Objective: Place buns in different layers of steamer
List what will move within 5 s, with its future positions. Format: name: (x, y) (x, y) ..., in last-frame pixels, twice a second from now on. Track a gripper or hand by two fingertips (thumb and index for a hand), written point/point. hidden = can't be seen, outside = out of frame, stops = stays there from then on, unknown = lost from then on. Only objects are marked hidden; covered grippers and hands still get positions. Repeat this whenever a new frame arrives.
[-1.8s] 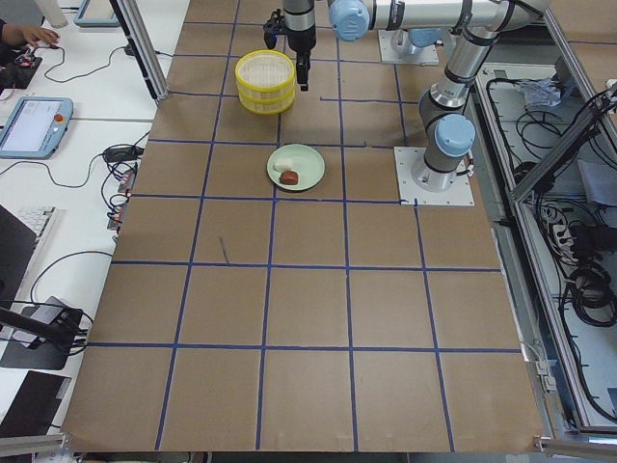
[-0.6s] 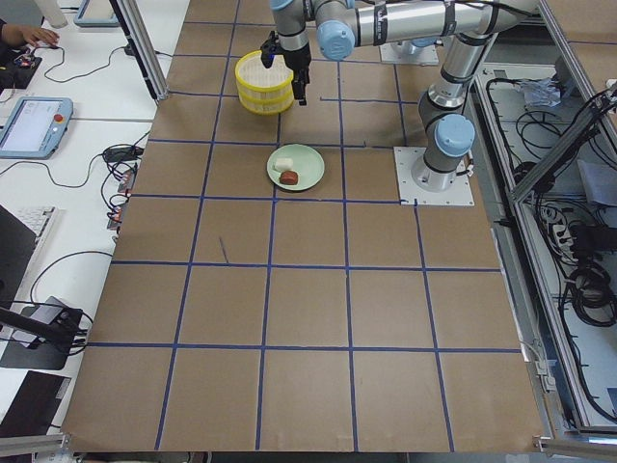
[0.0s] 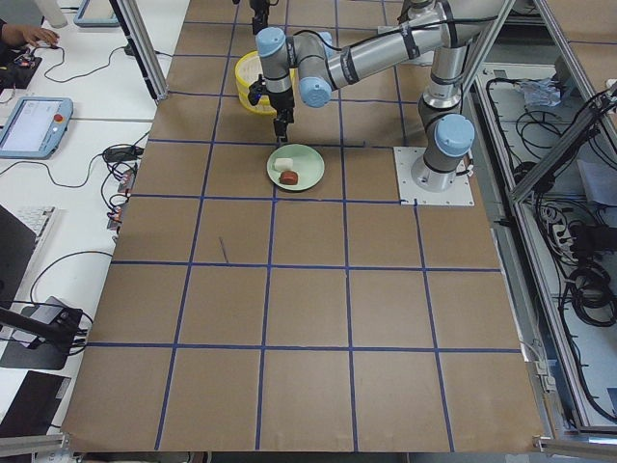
yellow-rimmed steamer layer: (265, 74) (265, 74) (266, 68) (267, 58) (265, 40) (264, 32) (264, 33) stops
white bun: (282, 164) (282, 164) (282, 164) (281, 161) (277, 147) (272, 131) (267, 113) (262, 96) (257, 91) stops
right gripper: (282, 142)/(280, 135) (272, 156)/(268, 149) (274, 164)/(271, 156) (276, 166)/(273, 157) (274, 150)/(272, 142) (271, 133)/(269, 126) (267, 115)/(266, 108) (264, 98)/(264, 91) (261, 91)/(261, 85) (259, 93)/(260, 86) (263, 105)/(264, 98)
left gripper: (259, 36)/(258, 30) (265, 51)/(264, 46) (270, 49)/(269, 44) (272, 42)/(271, 37) (270, 22)/(269, 18) (269, 15)/(268, 10) (269, 15)/(268, 11) stops

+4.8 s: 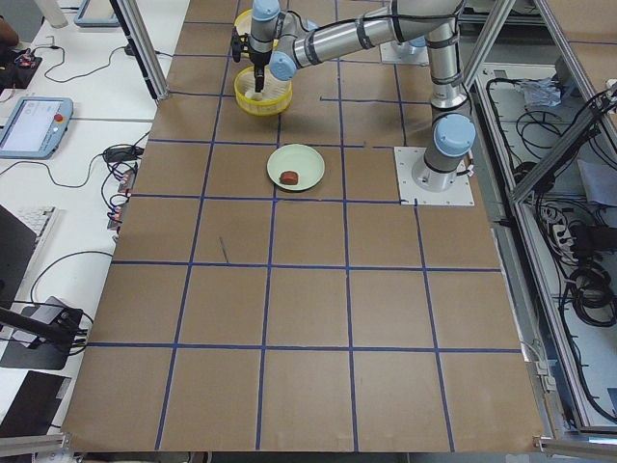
yellow-rimmed steamer layer: (264, 34) (260, 45) (258, 55) (258, 64) (258, 73) stops
brown bun: (288, 177) (288, 177) (288, 177) (288, 177) (288, 177) (280, 167) (271, 155) (264, 112) (260, 77) (263, 70) (266, 71)
right gripper: (258, 93)/(259, 86) (272, 129)/(273, 122) (282, 156)/(283, 149) (285, 168)/(286, 160) (288, 179)/(289, 171) (281, 169)/(281, 162) (272, 156)/(272, 149) (266, 113)/(265, 107) (263, 79)/(261, 72) (267, 73)/(264, 66) (268, 75)/(266, 67)
left gripper: (269, 16)/(268, 12) (268, 27)/(267, 23) (268, 38)/(267, 33) (270, 48)/(269, 43) (271, 58)/(270, 53) (273, 58)/(272, 52) (276, 57)/(274, 50) outside outside outside outside
human hand: outside outside (24, 29)/(36, 24) (29, 38)/(44, 34) (34, 46)/(53, 43) (35, 47)/(54, 44) (36, 47)/(55, 44) (37, 46)/(56, 44) stops

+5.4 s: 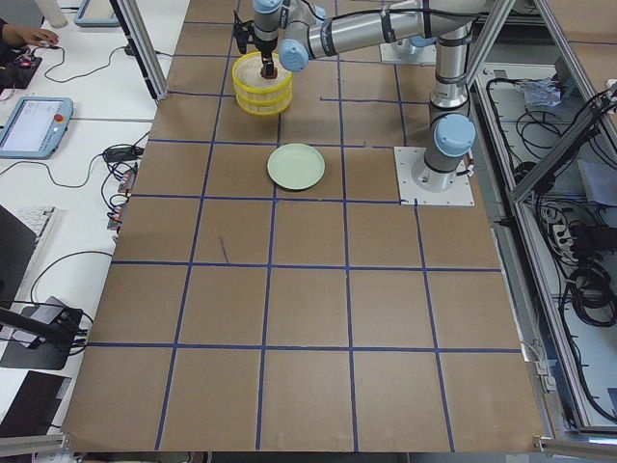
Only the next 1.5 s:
right gripper: (269, 76)/(267, 68) (277, 83)/(276, 76) (285, 90)/(285, 83) (291, 95)/(291, 89)

